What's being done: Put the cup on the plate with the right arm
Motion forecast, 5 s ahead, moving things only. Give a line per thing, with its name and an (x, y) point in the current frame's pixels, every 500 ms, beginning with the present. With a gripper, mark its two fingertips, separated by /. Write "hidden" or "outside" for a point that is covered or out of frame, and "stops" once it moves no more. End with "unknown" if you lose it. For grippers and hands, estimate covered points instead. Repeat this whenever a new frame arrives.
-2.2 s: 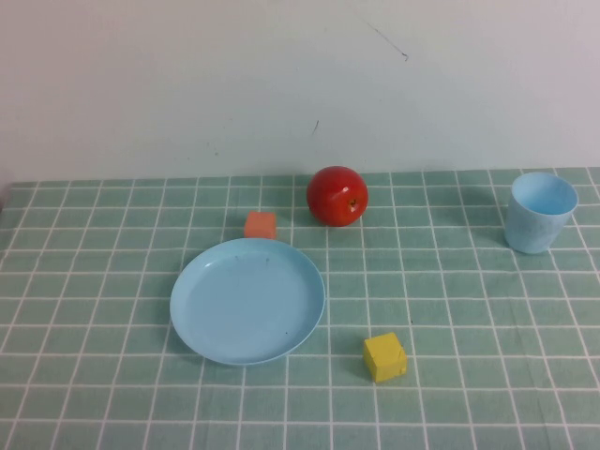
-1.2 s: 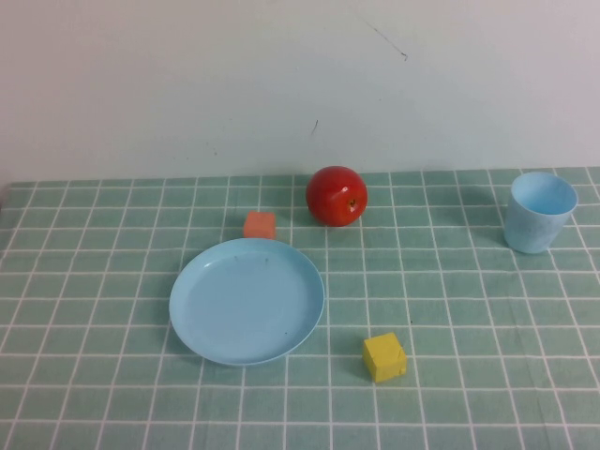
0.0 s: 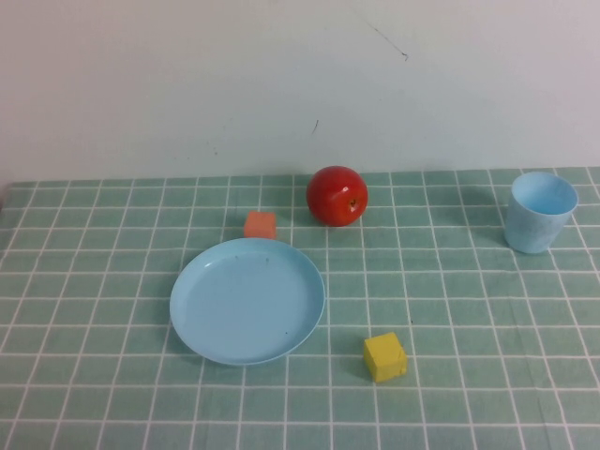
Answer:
light blue cup: (540, 212) (540, 212) (540, 212) (540, 212) (540, 212) (540, 212) (515, 205) (373, 221) (277, 243) (258, 258) (243, 270)
robot's right gripper: outside outside outside outside (598, 210)/outside (579, 161)/outside (545, 225)/(554, 222) (349, 197)/(351, 195) (266, 253)/(267, 250) (256, 264)/(259, 258) (245, 234)/(257, 215)

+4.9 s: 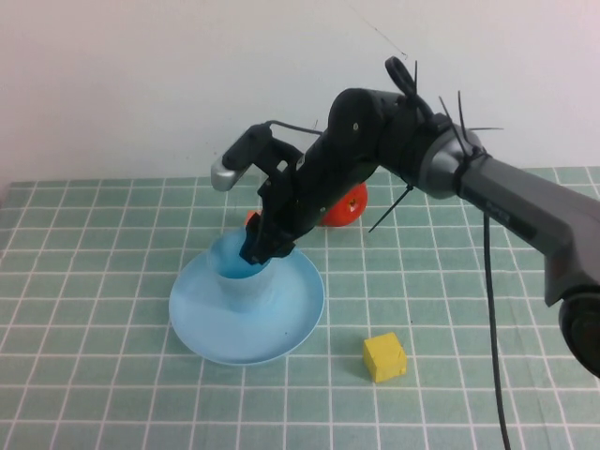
robot's right gripper: (246, 257)/(258, 240) (358, 109)/(364, 96) outside outside outside outside outside outside outside outside outside

